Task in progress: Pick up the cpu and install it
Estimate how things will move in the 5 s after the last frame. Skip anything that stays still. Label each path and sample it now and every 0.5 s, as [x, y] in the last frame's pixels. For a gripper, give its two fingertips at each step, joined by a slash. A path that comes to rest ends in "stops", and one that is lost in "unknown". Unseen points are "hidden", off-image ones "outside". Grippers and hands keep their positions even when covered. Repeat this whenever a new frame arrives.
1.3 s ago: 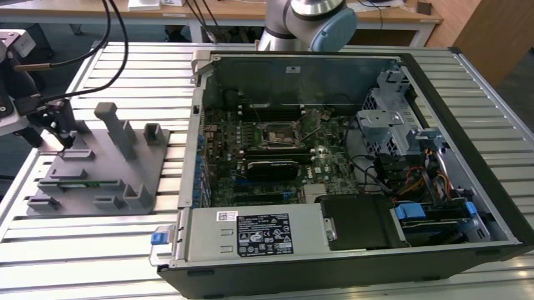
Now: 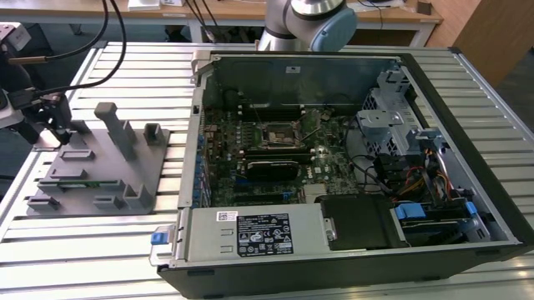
square silver CPU chip: [48, 141] [46, 140] [45, 138] [44, 137] [43, 136] [41, 134] [40, 133] [39, 131] [37, 129] [33, 124] [25, 117]
gripper: [69, 148]/[44, 149] [68, 147]/[43, 148] [67, 146]/[41, 146] [66, 144]/[40, 145] [65, 143]/[39, 143] [64, 142]/[38, 142] [63, 140]/[36, 141] [62, 139]/[36, 140] [60, 137]/[33, 137] [56, 132]/[29, 132] [51, 125]/[23, 125]

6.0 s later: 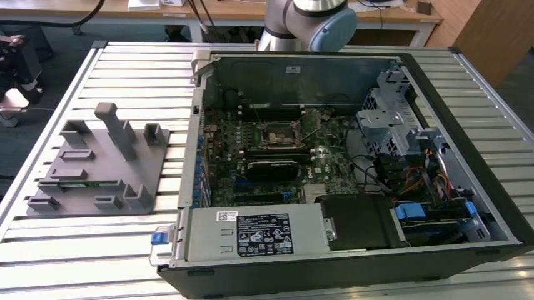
square silver CPU chip: [12, 101] [6, 92] [2, 83] [0, 76] [0, 71] [0, 70] [0, 69] [1, 68] [3, 68] [5, 69] [7, 69]
gripper: [41, 109]/[11, 110] [35, 101]/[5, 102] [29, 93]/outside [24, 83]/outside [22, 81]/outside [22, 81]/outside [25, 81]/outside [29, 81]/outside [31, 81]/outside [34, 81]/[2, 82] [36, 81]/[4, 82]

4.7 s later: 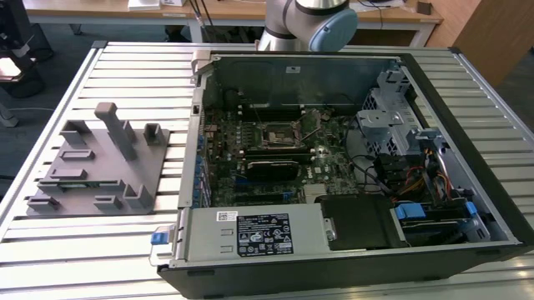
square silver CPU chip: [6, 69] [8, 69] [10, 69] [12, 69] [14, 70] [18, 70] [24, 70] [30, 71] [36, 71] [41, 71] [47, 71]
gripper: [35, 81]/[3, 82] [37, 82]/[5, 82] [39, 82]/[7, 82] [40, 82]/[9, 82] [42, 82]/[10, 82] [44, 82]/[13, 82] [49, 82]/[17, 82] [56, 82]/[25, 82] [64, 82]/[33, 82] [70, 82]/[38, 82] [75, 82]/[44, 82]

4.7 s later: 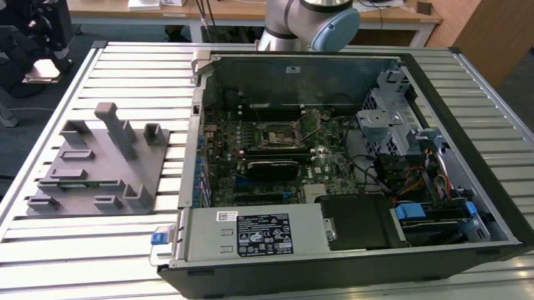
square silver CPU chip: [43, 71] [50, 71] [57, 71] [65, 71] [73, 71] [82, 71] [89, 71] [95, 71] [101, 71] [108, 72] [114, 72]
gripper: [71, 82]/[40, 82] [77, 82]/[47, 82] [85, 82]/[54, 82] [92, 82]/[62, 82] [100, 82]/[69, 82] [106, 82]/[76, 82] [113, 82]/[82, 82] [118, 82]/[88, 82] [124, 82]/[94, 82] [130, 82]/[100, 82] [137, 82]/[106, 82]

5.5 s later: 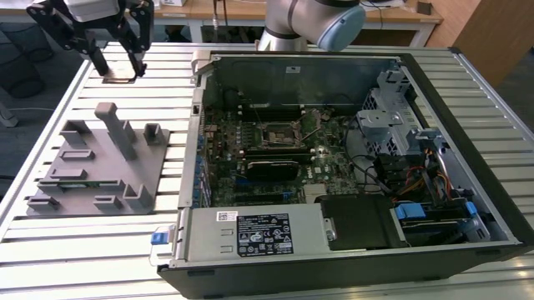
square silver CPU chip: [119, 72] [128, 72] [137, 73] [149, 73] [159, 73] [168, 73] [176, 73] [185, 73] [194, 72] [204, 72] [214, 72]
gripper: [143, 82]/[113, 82] [150, 82]/[120, 82] [160, 82]/[130, 82] [170, 82]/[141, 82] [179, 82]/[150, 82] [187, 82]/[158, 82] [195, 82]/[166, 82] [204, 82]/[175, 82] [213, 82]/[184, 83] [224, 82]/[195, 83] [233, 82]/[205, 83]

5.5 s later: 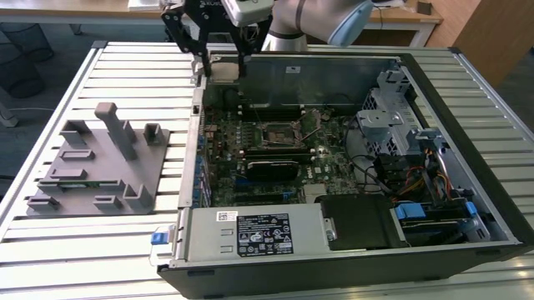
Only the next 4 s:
square silver CPU chip: [224, 72] [236, 71] [249, 70] [261, 69] [270, 69] [279, 69] [288, 70] [296, 71] [301, 71]
gripper: [241, 81]/[213, 81] [250, 79]/[222, 79] [261, 77]/[233, 77] [277, 76]/[250, 77] [285, 77]/[259, 77] [292, 77]/[266, 78] [299, 78]/[273, 78] [310, 78]/[283, 79] [312, 78]/[286, 79]

